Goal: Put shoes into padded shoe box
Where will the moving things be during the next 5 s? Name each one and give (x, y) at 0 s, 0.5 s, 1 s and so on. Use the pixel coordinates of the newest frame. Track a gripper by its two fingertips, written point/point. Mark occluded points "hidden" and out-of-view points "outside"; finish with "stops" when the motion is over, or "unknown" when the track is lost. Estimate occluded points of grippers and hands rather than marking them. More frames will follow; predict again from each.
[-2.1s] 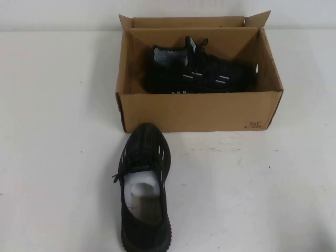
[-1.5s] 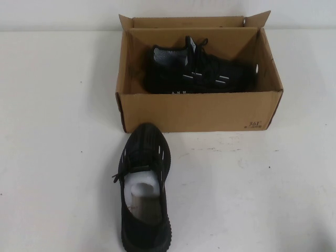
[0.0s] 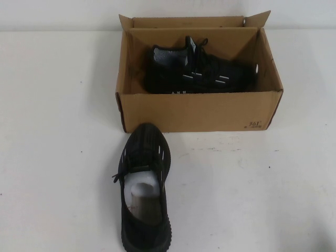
robot's left gripper: outside (27, 178)/(27, 178) (111, 168)/(111, 168) (147, 152)/(149, 174) (147, 151)/(151, 171) (145, 159)/(148, 176) (145, 164)/(147, 180) (146, 153)/(149, 169) (146, 159)/(148, 175) (147, 160)/(149, 173) (147, 169)/(147, 169)

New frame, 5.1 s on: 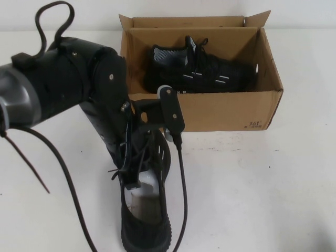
black knit sneaker with white stuffing: (145, 189) (155, 180) (179, 99) (191, 69) (198, 54) (204, 51) (205, 60) (203, 60) (205, 68) (206, 76) (207, 80)
robot's left gripper: (147, 168)/(147, 168) (145, 138)/(145, 139) (166, 55)/(167, 55) (195, 39)/(195, 39) (204, 10)/(204, 10) (210, 18)/(210, 18) (208, 29)/(208, 29) (210, 27)/(210, 27) (223, 44)/(223, 44) (222, 56)/(223, 56) (219, 62)/(219, 62)

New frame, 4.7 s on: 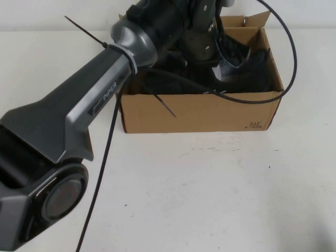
black knit sneaker with white stuffing: (207, 79) (208, 80) (205, 80) (204, 85) (203, 89) stops
robot's left gripper: (221, 61)/(221, 61) (219, 61)/(219, 61) (209, 59)/(209, 59) (219, 67)/(219, 67) (223, 72)/(228, 74) (216, 43)/(234, 51) outside (102, 52)/(102, 53) (86, 112)/(86, 112) (97, 115)/(97, 115) outside

